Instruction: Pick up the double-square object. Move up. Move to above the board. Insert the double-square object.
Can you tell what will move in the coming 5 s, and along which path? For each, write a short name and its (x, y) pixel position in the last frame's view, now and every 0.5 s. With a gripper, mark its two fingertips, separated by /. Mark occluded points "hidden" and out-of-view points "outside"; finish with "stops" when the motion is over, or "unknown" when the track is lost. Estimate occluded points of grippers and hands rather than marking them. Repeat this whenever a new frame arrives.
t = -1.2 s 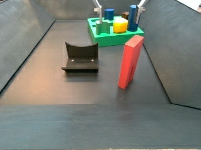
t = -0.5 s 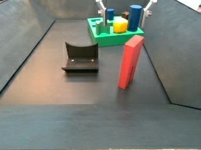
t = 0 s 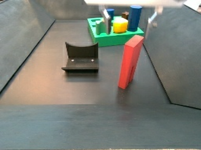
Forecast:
red double-square block: (130, 61) (130, 61) (128, 60) (126, 60) (124, 50) (121, 38) (118, 27) (113, 13) (109, 1) (111, 0) (112, 0)
gripper: (111, 34)/(143, 38) (114, 47)/(143, 54) (121, 52)/(133, 56) (120, 52)/(132, 55) (119, 51)/(131, 55) (122, 37)/(135, 41) (111, 17)/(126, 20) outside outside outside outside

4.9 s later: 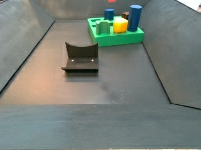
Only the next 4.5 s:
red double-square block: (112, 0) hidden hidden (103, 0) (102, 0) (101, 3) (99, 8) (95, 9) (99, 9) (100, 11)
gripper: outside outside outside outside outside outside outside/(99, 0) outside/(94, 2) outside/(98, 2) (98, 3)/(99, 5)

